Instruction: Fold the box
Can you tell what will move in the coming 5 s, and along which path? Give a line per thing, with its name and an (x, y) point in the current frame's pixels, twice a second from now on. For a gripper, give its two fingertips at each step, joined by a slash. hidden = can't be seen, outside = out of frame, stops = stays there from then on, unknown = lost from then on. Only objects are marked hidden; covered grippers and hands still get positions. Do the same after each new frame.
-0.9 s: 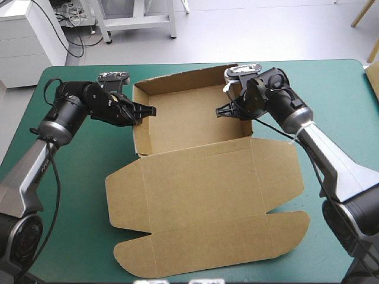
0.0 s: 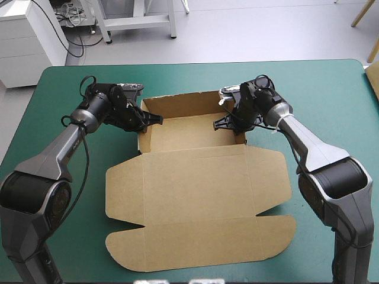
brown cardboard box: (198, 185) (198, 186) (198, 186) (198, 186) (204, 184) (234, 171) (293, 156) (328, 158) stops
left gripper: (143, 130)/(146, 130) (140, 107)/(144, 107) (107, 88)/(111, 90) (84, 144)/(88, 146) (75, 209)/(80, 211) (74, 224)/(79, 226) stops
right gripper: (235, 131)/(239, 131) (233, 104)/(238, 103) (233, 99)/(237, 99) (230, 110)/(240, 109) (231, 119)/(242, 117) (266, 113)/(271, 112) (338, 111)/(340, 112) (378, 118)/(378, 120) outside (349, 101)/(354, 100) (336, 158)/(341, 157)

